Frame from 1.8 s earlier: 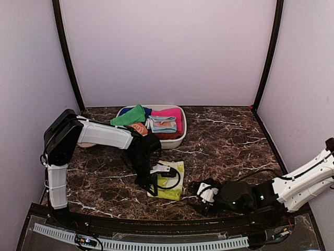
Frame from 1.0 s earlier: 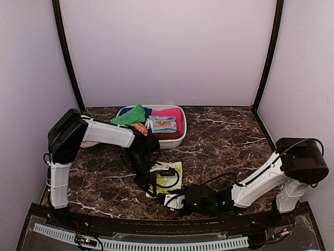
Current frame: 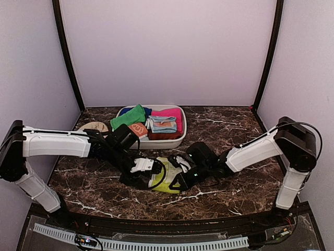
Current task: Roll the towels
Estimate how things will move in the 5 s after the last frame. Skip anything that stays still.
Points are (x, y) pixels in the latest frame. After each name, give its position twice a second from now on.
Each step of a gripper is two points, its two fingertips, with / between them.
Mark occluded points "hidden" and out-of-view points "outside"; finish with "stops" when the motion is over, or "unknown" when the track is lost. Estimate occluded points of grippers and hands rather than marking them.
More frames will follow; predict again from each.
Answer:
yellow-green patterned towel: (167, 175) (167, 175) (167, 174) (166, 174) (167, 174) (167, 174) (172, 171) (165, 180) (163, 182) (163, 182) (164, 178)
robot's left gripper: (150, 177)/(147, 188) (159, 180)/(155, 191) (159, 180)/(155, 191) (159, 174)/(154, 190) (158, 184)/(153, 198) (160, 180)/(156, 192) (162, 180)/(162, 182) (155, 191)/(155, 193) (154, 193)/(153, 194) (154, 193)/(153, 195) (149, 172)/(148, 178)
robot's right gripper: (170, 188)/(171, 187) (169, 187)/(170, 187) (171, 185)/(171, 185) (171, 186)/(171, 186) (171, 186)/(171, 186) (170, 186)/(171, 186) (172, 180)/(177, 179) (183, 189)/(189, 178) (169, 207)/(170, 194) (163, 198)/(163, 191) (164, 193)/(164, 192)

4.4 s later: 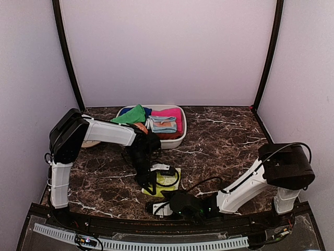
yellow-green patterned towel: (163, 183) (164, 178) (165, 174) (167, 174) (170, 175) (173, 176) (167, 188) (166, 191) (166, 191) (166, 187) (170, 184)
robot's left gripper: (154, 193)/(153, 195) (150, 179)/(149, 184) (148, 166)/(146, 174) (157, 175)/(154, 184) (160, 176)/(157, 185) (162, 179)/(161, 181) (154, 196)/(153, 197) (156, 198)/(156, 199) (156, 198)/(156, 199) (155, 185)/(154, 189) (150, 168)/(148, 178)
robot's right gripper: (162, 201)/(162, 192) (164, 194)/(164, 193) (165, 184)/(166, 184) (168, 183)/(168, 183) (169, 184)/(170, 184) (173, 176)/(177, 176) (189, 185)/(195, 176) (174, 213)/(175, 200) (167, 206)/(166, 196) (167, 195)/(168, 193) (173, 188)/(173, 187)

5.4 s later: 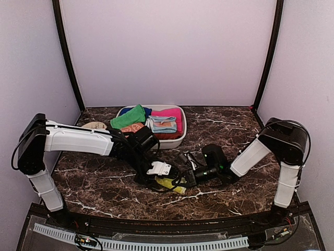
yellow-green patterned towel: (171, 184) (173, 183) (177, 180) (174, 185) (173, 185) (172, 185) (168, 178) (168, 172) (169, 169) (171, 168) (173, 168)
robot's left gripper: (162, 178)/(158, 188) (165, 177)/(161, 187) (168, 179)/(168, 180) (166, 186)/(166, 186) (166, 187)/(165, 188) (164, 185)/(163, 189) (133, 139)/(134, 157) (136, 147)/(136, 161) (162, 159)/(161, 174) (169, 168)/(169, 173) (171, 170)/(171, 173)
robot's right gripper: (174, 184)/(174, 184) (174, 184)/(174, 184) (179, 178)/(182, 177) (187, 190)/(193, 180) (173, 203)/(176, 191) (173, 194)/(174, 185) (167, 192)/(170, 187) (171, 190)/(175, 184) (172, 177)/(177, 173) (175, 177)/(180, 174) (181, 182)/(187, 170)

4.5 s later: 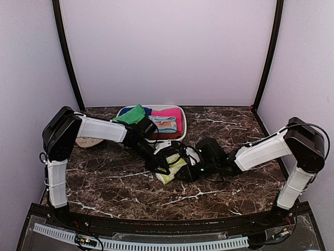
yellow-green patterned towel: (171, 168) (173, 168) (174, 168) (170, 167) (163, 169) (160, 178) (161, 180) (161, 179) (163, 177) (156, 148) (152, 119)
robot's left gripper: (169, 168)/(169, 173) (171, 170)/(171, 173) (172, 171)/(172, 174) (170, 171)/(170, 174) (152, 157)/(152, 164) (140, 158)/(138, 169) (156, 174)/(149, 190) (162, 174)/(152, 192) (161, 176)/(160, 177) (152, 146)/(151, 149) (138, 109)/(138, 112)
robot's right gripper: (175, 177)/(180, 174) (181, 182)/(187, 170) (185, 187)/(183, 174) (179, 174)/(177, 165) (163, 179)/(162, 177) (164, 184)/(164, 183) (164, 185)/(165, 185) (163, 185)/(163, 185) (163, 182)/(163, 183) (179, 142)/(186, 145) (195, 134)/(205, 133)

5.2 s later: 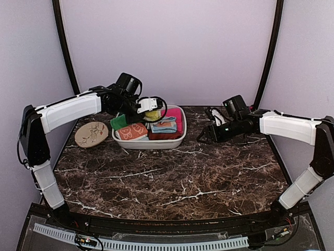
yellow-green patterned towel: (152, 113) (159, 125) (164, 136) (161, 135) (159, 135) stops
robot's left gripper: (143, 112)/(144, 115) (151, 126)/(152, 129) (157, 132)/(158, 142) (158, 128)/(158, 143) (152, 126)/(153, 139) (152, 128)/(153, 141) (140, 95)/(146, 116) (110, 105)/(119, 125) (84, 126)/(99, 134) (83, 137)/(99, 142) (78, 133)/(96, 136)
robot's right gripper: (197, 140)/(207, 139) (198, 143)/(208, 141) (196, 140)/(206, 140) (193, 140)/(203, 140) (188, 144)/(198, 143) (188, 144)/(199, 143) (198, 137)/(213, 135) (215, 130)/(232, 129) (242, 127)/(262, 129) (255, 135)/(275, 138) (254, 134)/(272, 135)

